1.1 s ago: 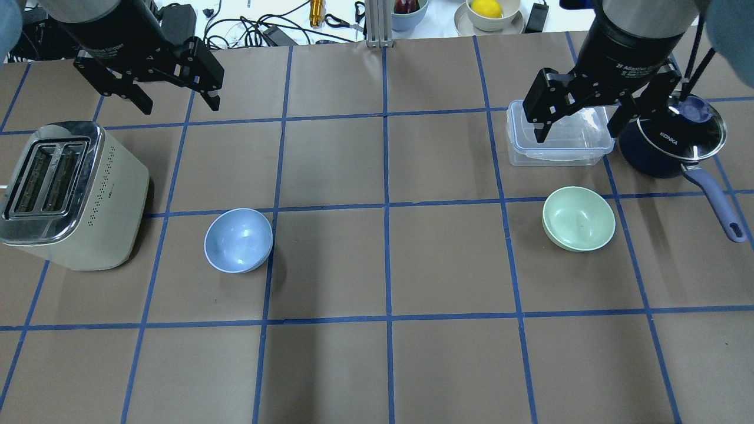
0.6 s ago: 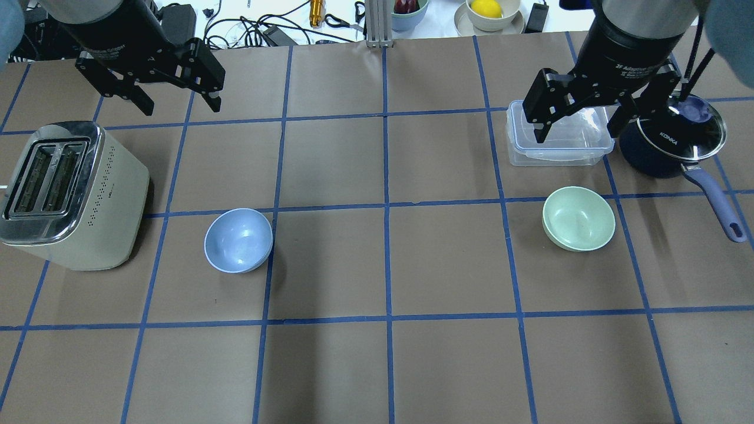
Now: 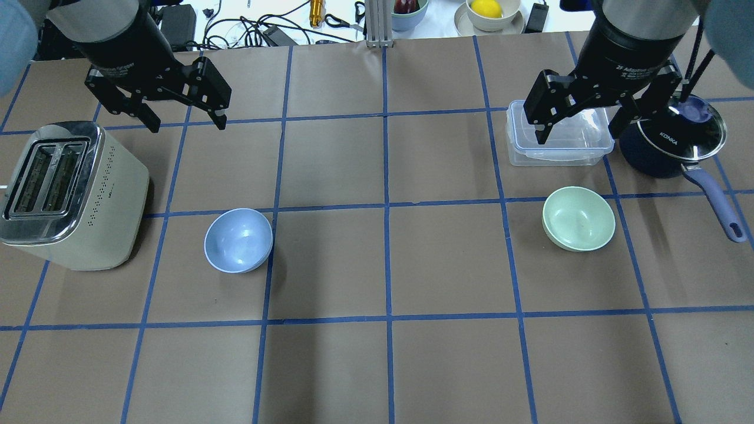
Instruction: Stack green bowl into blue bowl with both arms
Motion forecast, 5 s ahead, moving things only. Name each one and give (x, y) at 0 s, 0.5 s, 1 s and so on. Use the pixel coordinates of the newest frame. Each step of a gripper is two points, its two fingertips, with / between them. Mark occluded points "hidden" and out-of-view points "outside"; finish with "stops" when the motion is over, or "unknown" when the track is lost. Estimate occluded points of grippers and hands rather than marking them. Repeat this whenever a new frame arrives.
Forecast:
blue bowl: (239, 240) (239, 240) (239, 240) (245, 236) (260, 228) (312, 226) (365, 227) (380, 222) stops
green bowl: (578, 219) (578, 219) (578, 219) (578, 219) (578, 219) (578, 219) (585, 207) (591, 181) (571, 163) (483, 167) (413, 180)
robot's left gripper: (161, 128)/(222, 125) (214, 188)/(265, 186) (242, 236)/(285, 235) (253, 243)/(284, 242) (279, 231)/(281, 231) (354, 212)/(356, 212) (397, 226)/(399, 226) (402, 213)/(413, 210) (368, 188)/(409, 181) (249, 145)/(301, 141) (162, 133)/(222, 130)
robot's right gripper: (541, 139)/(608, 135) (542, 139)/(610, 134) (576, 131)/(642, 128) (637, 155)/(690, 158) (605, 200)/(651, 203) (588, 220)/(619, 222) (608, 217)/(610, 218) (623, 185)/(626, 185) (595, 167)/(597, 167) (510, 170)/(513, 170) (425, 191)/(428, 191)

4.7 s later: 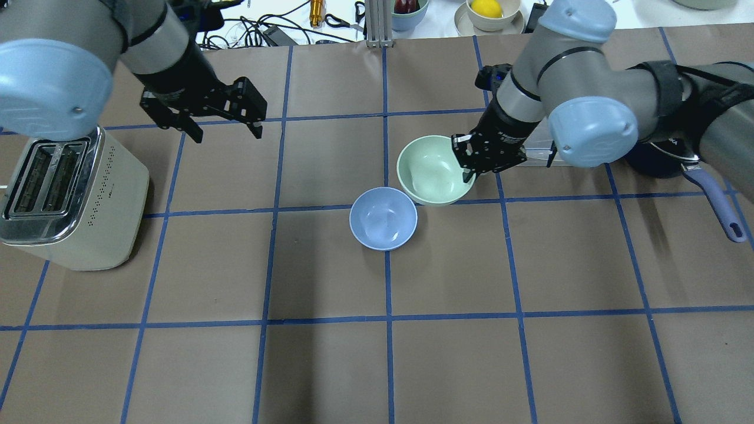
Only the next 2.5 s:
green bowl: (436, 170) (395, 189) (378, 203) (381, 212) stops
robot's left gripper: (204, 137)/(259, 133) (151, 130)/(213, 127) (144, 132)/(205, 129) stops
robot's right gripper: (468, 178)/(470, 179) (411, 200)/(414, 200) (408, 212)/(410, 212) (402, 212)/(419, 215) (421, 188)/(469, 195) (458, 151)/(516, 154)

